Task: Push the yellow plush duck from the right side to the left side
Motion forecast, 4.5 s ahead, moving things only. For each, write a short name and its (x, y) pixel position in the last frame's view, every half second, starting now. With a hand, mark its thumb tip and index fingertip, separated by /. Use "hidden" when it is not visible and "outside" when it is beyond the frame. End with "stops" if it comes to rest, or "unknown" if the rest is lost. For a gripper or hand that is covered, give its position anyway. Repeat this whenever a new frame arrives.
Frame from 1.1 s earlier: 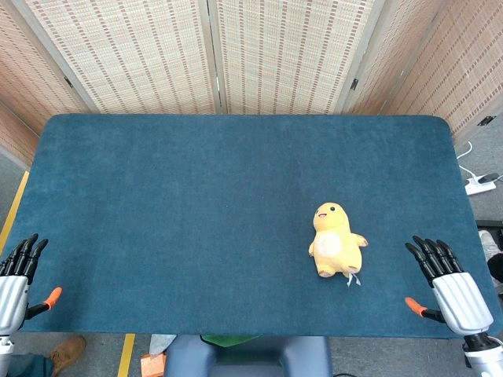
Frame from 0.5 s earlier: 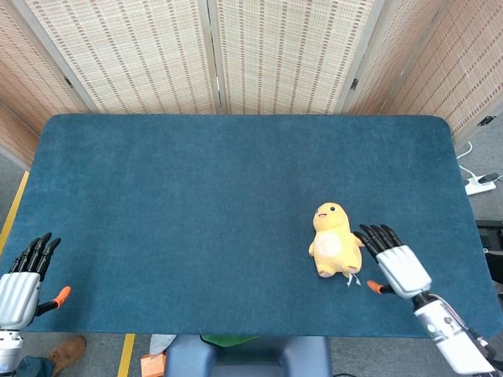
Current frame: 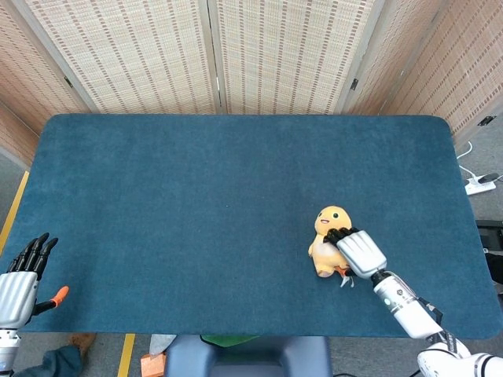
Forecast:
yellow plush duck: (332, 243) (277, 246) (221, 257) (223, 255) (223, 255) (223, 255) (215, 255) (174, 252) (129, 254) (123, 263)
left robot hand: (67, 287)/(57, 239) (68, 288)/(59, 239) (68, 289)/(60, 240) (78, 290)/(72, 241) (131, 291)/(138, 244) (214, 297)/(239, 254) (226, 292)/(251, 255) (183, 288)/(201, 254) (143, 289)/(158, 253) (144, 297)/(157, 256)
right robot hand: (336, 268)/(325, 240) (285, 272)/(268, 246) (233, 283)/(210, 257) (258, 288)/(231, 246) (355, 281)/(351, 231) (395, 282)/(404, 229) (400, 286)/(410, 232) (396, 290)/(404, 236) (390, 294)/(395, 239) (394, 294)/(400, 238)

